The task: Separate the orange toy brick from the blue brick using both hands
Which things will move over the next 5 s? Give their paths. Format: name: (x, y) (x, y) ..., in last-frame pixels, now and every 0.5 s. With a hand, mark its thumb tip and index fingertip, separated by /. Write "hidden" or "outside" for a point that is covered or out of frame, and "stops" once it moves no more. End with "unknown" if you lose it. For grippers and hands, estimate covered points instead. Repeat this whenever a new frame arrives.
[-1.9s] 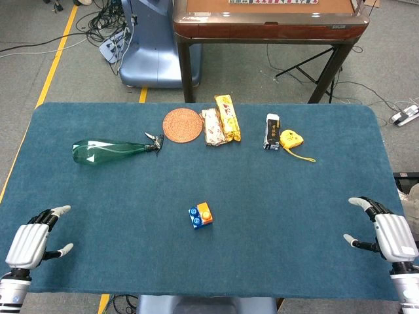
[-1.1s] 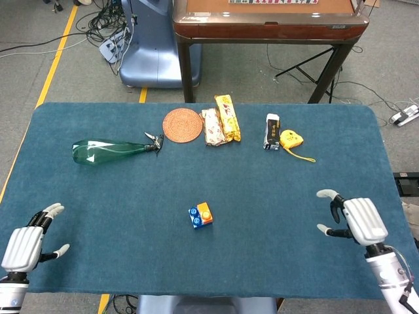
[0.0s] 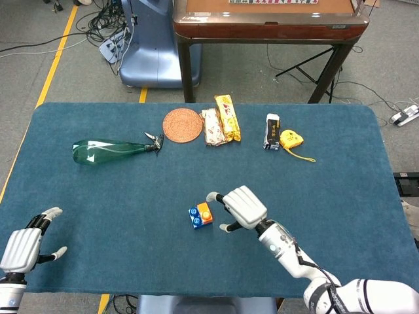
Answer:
orange toy brick: (205, 213) (205, 213) (205, 213) (205, 213) (206, 210) (210, 205) (213, 201) stops
blue toy brick: (200, 217) (200, 217) (200, 217) (200, 217) (202, 215) (207, 212) (213, 208) (218, 207) stops
left robot hand: (66, 247)/(62, 211) (65, 249)/(61, 213) (65, 250)/(61, 214) (64, 251)/(60, 215) (65, 252)/(61, 216) (67, 253)/(63, 216) stops
right robot hand: (221, 226)/(208, 200) (209, 229)/(194, 203) (200, 225)/(186, 200) (198, 224)/(184, 199) (203, 222)/(191, 196) (212, 215)/(201, 190) (220, 207)/(211, 181) (224, 202)/(217, 177) (224, 205)/(218, 185) (222, 203)/(216, 185) (219, 204)/(215, 189)

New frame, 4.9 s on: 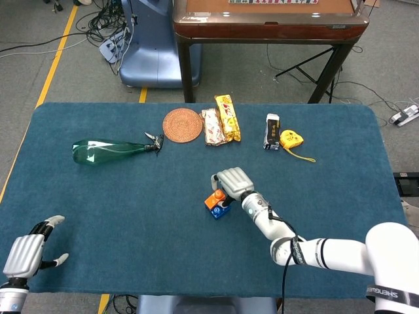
orange toy brick: (215, 200) (214, 200) (215, 190) (224, 167) (215, 165) (205, 163) (194, 165) (188, 169) (186, 171) (188, 171) (198, 172)
blue toy brick: (218, 207) (217, 207) (216, 198) (223, 176) (213, 173) (202, 172) (191, 174) (186, 178) (184, 180) (180, 179) (180, 185)
left robot hand: (68, 254)/(64, 218) (69, 255)/(65, 218) (79, 242)/(75, 206) (125, 212)/(122, 175) (157, 201)/(151, 163) (180, 194)/(172, 157) (185, 195)/(177, 161) (184, 195)/(176, 166) (183, 194)/(174, 169) (181, 192)/(172, 167) (180, 197)/(172, 173)
right robot hand: (219, 203)/(215, 188) (217, 205)/(215, 191) (219, 196)/(217, 181) (227, 174)/(227, 158) (219, 172)/(219, 155) (208, 171)/(210, 154) (197, 173)/(199, 156) (191, 176)/(193, 160) (190, 178)/(191, 162) (192, 178)/(193, 163) (201, 179)/(203, 164)

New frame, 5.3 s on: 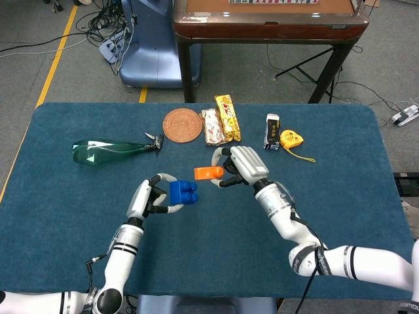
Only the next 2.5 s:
orange toy brick: (209, 173) (228, 181) hidden (264, 166) stops
blue toy brick: (183, 193) (179, 199) (168, 194) (166, 190) stops
left robot hand: (183, 205)/(176, 181) (181, 211)/(178, 179) (161, 207)/(159, 165) (124, 208)/(121, 167) (89, 217)/(88, 178) (69, 230)/(66, 190)
right robot hand: (212, 180)/(214, 166) (235, 189)/(234, 163) (259, 193)/(254, 153) (302, 201)/(297, 168) (344, 215)/(343, 182) (359, 221)/(361, 188)

